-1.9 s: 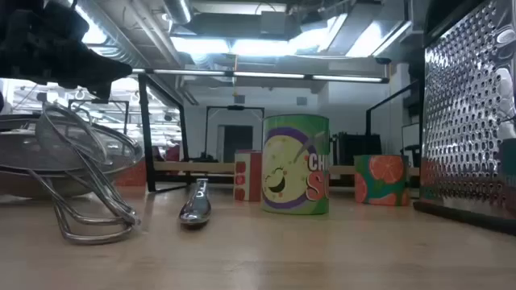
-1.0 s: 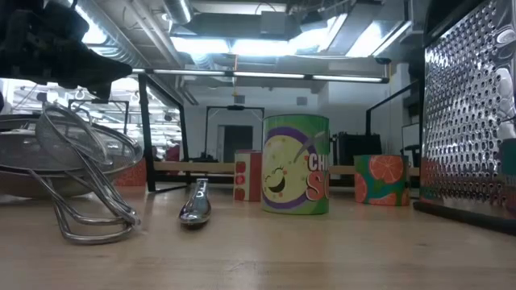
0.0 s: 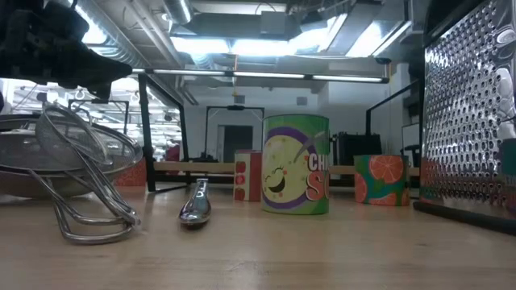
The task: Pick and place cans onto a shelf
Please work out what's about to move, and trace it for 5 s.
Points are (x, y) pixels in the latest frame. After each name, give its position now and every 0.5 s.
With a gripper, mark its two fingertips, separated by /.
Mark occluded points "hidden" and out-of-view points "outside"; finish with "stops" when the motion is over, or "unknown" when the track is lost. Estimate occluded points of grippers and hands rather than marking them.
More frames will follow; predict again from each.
robot's left gripper: (129, 72)/(129, 72) (130, 69)/(130, 69) (135, 25)/(133, 20) (136, 20)/(135, 12) (143, 36)/(145, 30) (133, 47)/(135, 43) (122, 92)/(123, 92) (120, 132)/(120, 133) (123, 154)/(122, 155) (122, 163)/(121, 164) (122, 163)/(122, 164)

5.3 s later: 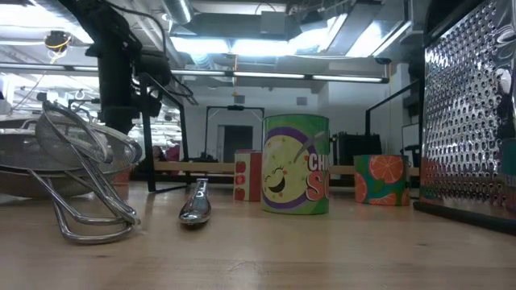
pink and white Nutty can: (116, 169) (118, 129) (149, 70) (186, 45) (226, 48) (231, 84) (214, 127) (204, 143) stops
robot's left gripper: (120, 158)/(120, 158) (125, 118)/(125, 118) (154, 55)/(154, 55) (186, 26)/(187, 26) (234, 25)/(235, 24) (240, 65)/(241, 65) (227, 120)/(228, 120) (216, 132)/(217, 132) (216, 133)/(219, 133) (217, 133)/(224, 133) (223, 122)/(229, 121)

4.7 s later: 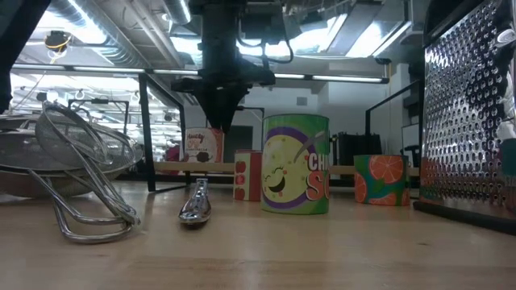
white can with pineapple picture: (249, 167) (249, 167) (249, 167) (249, 167) (249, 167) (249, 167) (249, 167) (249, 167) (248, 166) (245, 161) (242, 155)
robot's left gripper: (217, 132)/(224, 132) (239, 106)/(244, 105) (284, 75)/(288, 73) (271, 87)/(278, 86) (261, 123)/(268, 123) (260, 144)/(266, 145) (258, 148)/(264, 149) (254, 150)/(260, 151) (249, 153)/(255, 155) stops

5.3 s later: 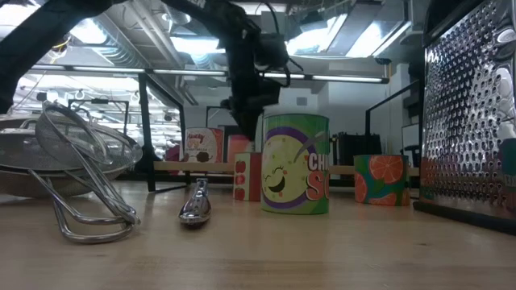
white can with pineapple picture: (240, 152) (237, 134) (233, 116) (238, 120) (245, 134) (247, 142) stops
robot's left gripper: (251, 139)/(251, 139) (253, 100)/(253, 100) (231, 97)/(231, 97) (230, 98)/(230, 98) (243, 113)/(243, 113) (242, 126)/(240, 126) (244, 127)/(240, 127) (245, 125)/(241, 125) (260, 104)/(258, 103) (261, 102)/(264, 101) (263, 107)/(269, 106)

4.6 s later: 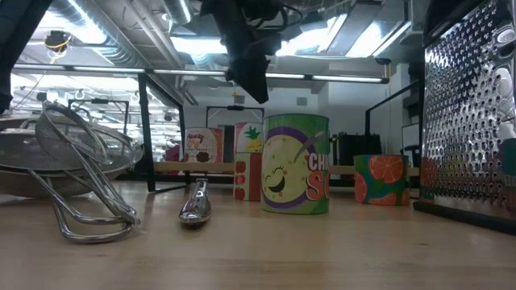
robot's left gripper: (263, 102)/(266, 101) (262, 110)/(269, 109) (263, 127)/(270, 127) (262, 129)/(268, 128) (264, 128)/(265, 128) (262, 123)/(262, 123) (261, 121)/(261, 121) (261, 121)/(261, 121) (261, 121)/(262, 121) (267, 113)/(269, 112) (293, 81)/(295, 78)

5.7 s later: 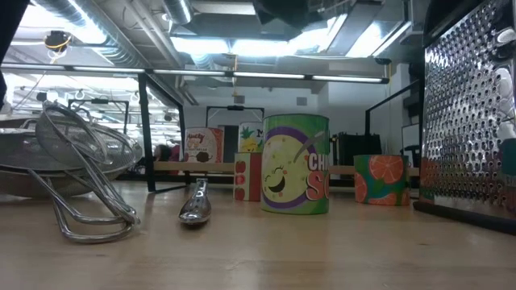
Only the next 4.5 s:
green chicken soup can: (295, 164) (295, 164) (295, 164) (295, 164) (295, 164) (295, 164) (292, 159) (281, 93) (262, 30) (227, 40)
robot's left gripper: (303, 23)/(302, 12) outside (315, 54)/(315, 47) (305, 91)/(305, 89) (299, 118)/(297, 119) (298, 129)/(297, 130) (295, 125)/(295, 125) (284, 46)/(284, 46) outside (218, 30)/(218, 30)

